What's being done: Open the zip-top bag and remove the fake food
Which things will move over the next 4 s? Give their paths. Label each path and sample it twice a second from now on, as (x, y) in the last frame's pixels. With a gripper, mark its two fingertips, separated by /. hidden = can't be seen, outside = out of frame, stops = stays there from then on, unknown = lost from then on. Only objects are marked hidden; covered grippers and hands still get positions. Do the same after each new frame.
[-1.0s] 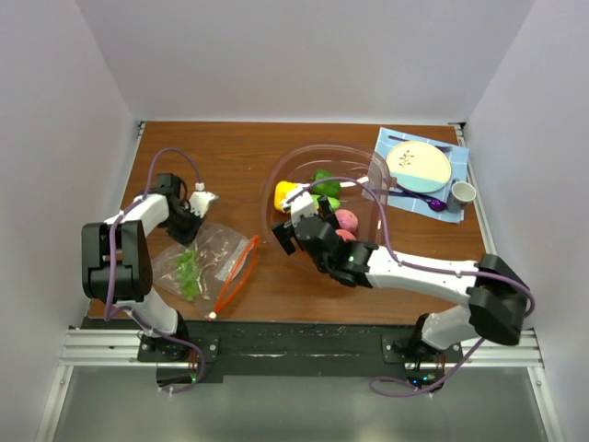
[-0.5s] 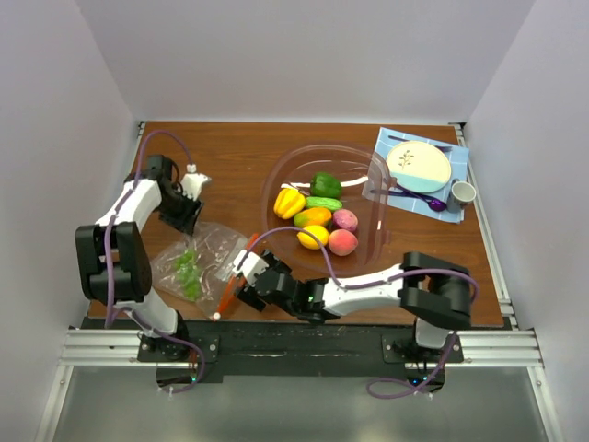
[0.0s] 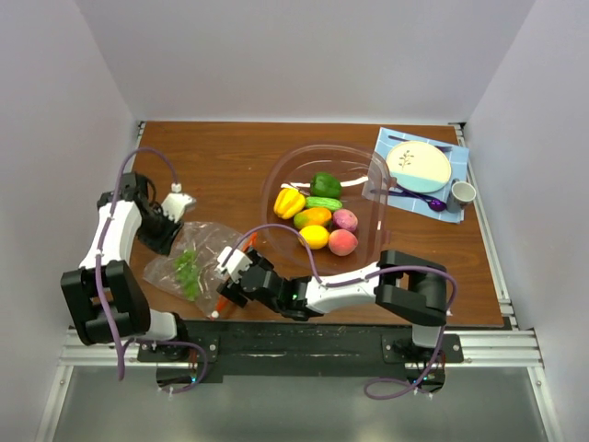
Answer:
clear zip-top bag with orange zipper: (199, 266) (192, 266) (210, 264) (214, 265) (217, 265) (221, 265) (219, 258) (216, 250) (213, 241)
bunch of fake green grapes: (188, 274) (186, 278) (203, 274) (215, 274) (227, 273) (239, 272) (270, 259) (303, 245) (337, 232)
robot's left gripper: (162, 248)/(169, 253) (166, 276)/(170, 280) (188, 269)/(192, 272) (199, 269)/(202, 273) (197, 267)/(199, 270) (197, 267)/(199, 268) (197, 242)/(199, 243) (177, 213)/(187, 216) (166, 178)/(189, 183)
robot's right gripper: (229, 285)/(246, 261) (220, 284)/(237, 260) (212, 287)/(229, 262) (203, 289)/(220, 264) (214, 276)/(215, 274) (243, 276)/(244, 274) (288, 253)/(290, 251) (315, 212)/(342, 202) (324, 204)/(358, 195)

